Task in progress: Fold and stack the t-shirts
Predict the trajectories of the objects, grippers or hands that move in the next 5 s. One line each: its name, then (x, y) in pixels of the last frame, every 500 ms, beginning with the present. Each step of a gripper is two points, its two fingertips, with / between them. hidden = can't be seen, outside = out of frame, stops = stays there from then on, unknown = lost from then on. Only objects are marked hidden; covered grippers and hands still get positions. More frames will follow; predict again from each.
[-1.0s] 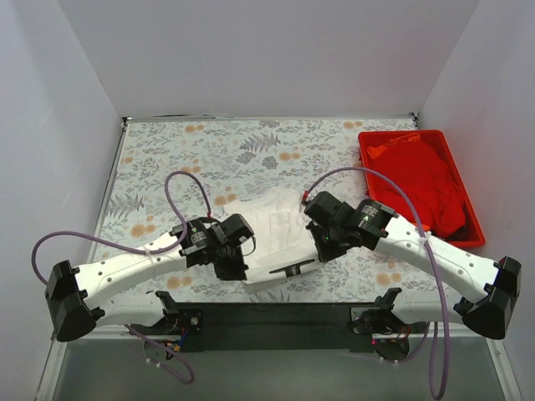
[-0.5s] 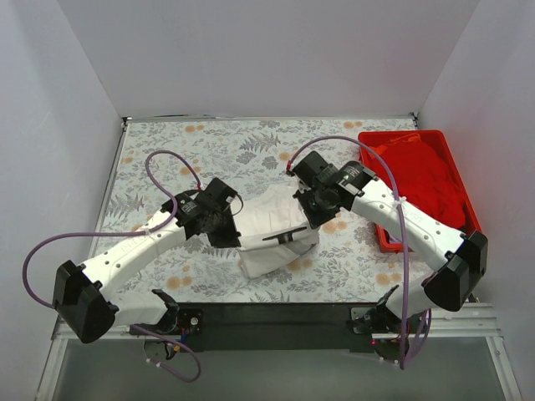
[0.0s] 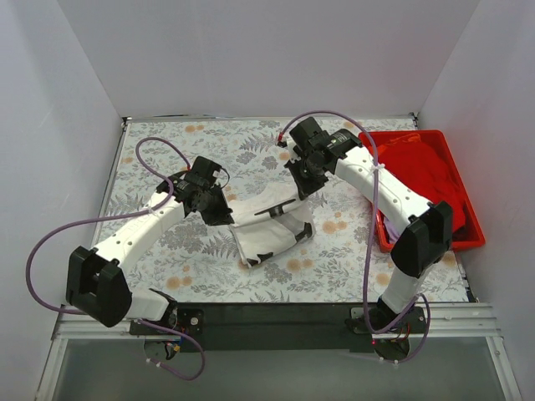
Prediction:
white t-shirt with black print: (271, 225) (269, 223) (269, 221) (269, 219) (269, 219) (265, 216) (262, 212) (262, 211) (262, 211) (260, 212) (241, 215)
robot's left gripper: (231, 222)/(233, 221) (227, 215)/(229, 214) (225, 212)/(229, 210) (225, 209)/(237, 203) (236, 204)/(240, 202) (231, 187)/(239, 181) (244, 221)/(254, 216) (228, 237)/(239, 229) (212, 239)/(230, 227) (223, 237)/(233, 231) (206, 228)/(208, 227)
robot's right gripper: (302, 197)/(302, 197) (293, 189)/(293, 189) (292, 192)/(295, 191) (294, 181)/(305, 176) (270, 189)/(276, 188) (280, 178)/(286, 180) (282, 215)/(286, 216) (288, 229)/(293, 230) (313, 210)/(328, 208) (325, 225)/(341, 222) (326, 227)/(342, 223)

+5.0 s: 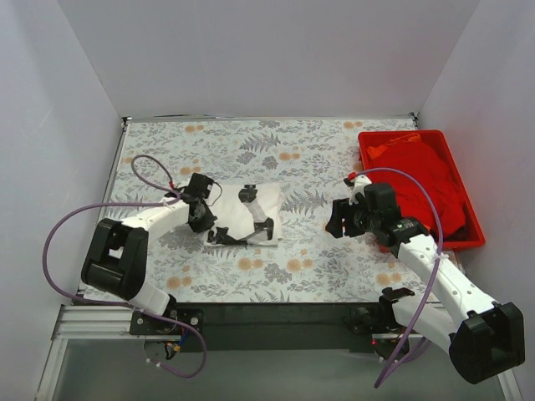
white t-shirt with black print: (243, 215) (205, 220) (205, 220) (205, 220) (204, 214) (183, 184) (147, 139) (143, 134) stops
robot's left gripper: (206, 228)/(208, 227) (148, 206)/(165, 196) (199, 240)/(216, 222) (199, 257)/(210, 237) (205, 241)/(207, 237) (184, 206)/(185, 204) (156, 159)/(156, 157) (147, 154)/(148, 152) (138, 158)/(143, 149) (168, 163)/(185, 144) (152, 190)/(175, 176)
robot's right gripper: (326, 227)/(342, 223) (325, 228)/(340, 224) (325, 228)/(341, 224) (326, 230)/(341, 225) (326, 231)/(341, 227) (326, 232)/(341, 227) (324, 228)/(340, 224) (323, 228)/(339, 224) (325, 228)/(341, 223) (339, 212)/(362, 208) (372, 205)/(404, 203)

